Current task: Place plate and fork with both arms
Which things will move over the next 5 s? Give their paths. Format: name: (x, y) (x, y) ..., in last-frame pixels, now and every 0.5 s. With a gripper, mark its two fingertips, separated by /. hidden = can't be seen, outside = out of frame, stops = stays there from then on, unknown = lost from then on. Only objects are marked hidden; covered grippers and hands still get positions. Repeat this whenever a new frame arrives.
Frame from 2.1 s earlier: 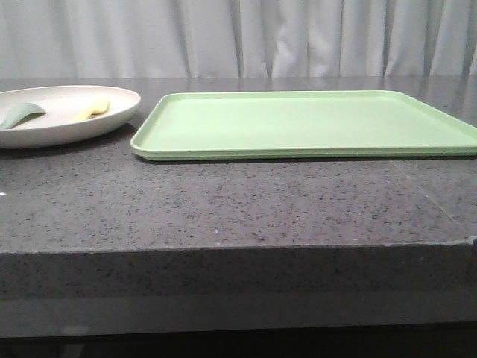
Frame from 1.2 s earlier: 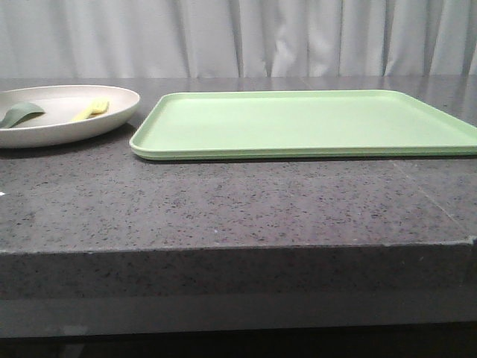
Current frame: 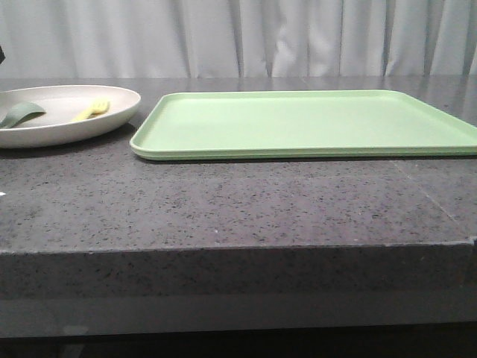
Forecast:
pale pink plate: (51, 117) (56, 116) (57, 101) (74, 77) (166, 73) (251, 80) (313, 101) (300, 109) (300, 113) stops
yellow plastic fork: (90, 113) (94, 113) (94, 106) (112, 82) (204, 76) (288, 81) (344, 102) (329, 111) stops
grey-green spoon: (19, 116) (24, 115) (24, 99) (40, 74) (133, 72) (217, 81) (273, 104) (260, 110) stops
robot's left gripper: outside outside outside outside (61, 54)/(63, 53) (178, 84)/(179, 83) (221, 100)/(223, 99) (209, 107)/(211, 107) (203, 110)/(219, 101) (206, 82)/(229, 68) (213, 57)/(213, 57)

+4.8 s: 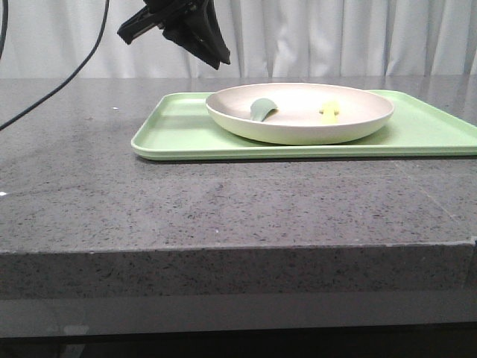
robot's left gripper: (218, 60)/(221, 58) (181, 43)/(181, 43) outside outside outside outside stops
robot's right gripper: outside outside outside outside outside outside (356, 21)/(414, 26) (317, 71)/(372, 78) (307, 106)/(361, 111) (308, 110)/(358, 114) (316, 117)/(353, 119)

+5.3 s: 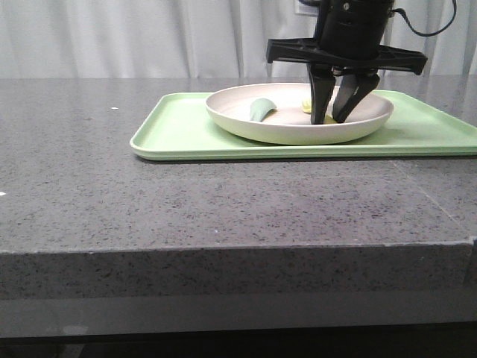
yellow plastic fork: (321, 114) (350, 85) (379, 55) (394, 60) (400, 87) (406, 114) (408, 119) stops
robot's right gripper: (323, 115)/(341, 117) (323, 114)/(340, 115) (363, 50)/(381, 53) (416, 53)/(435, 54) (405, 107)/(423, 108) (404, 113)/(425, 114) (407, 91)/(436, 91) (432, 55)/(432, 55) outside outside outside

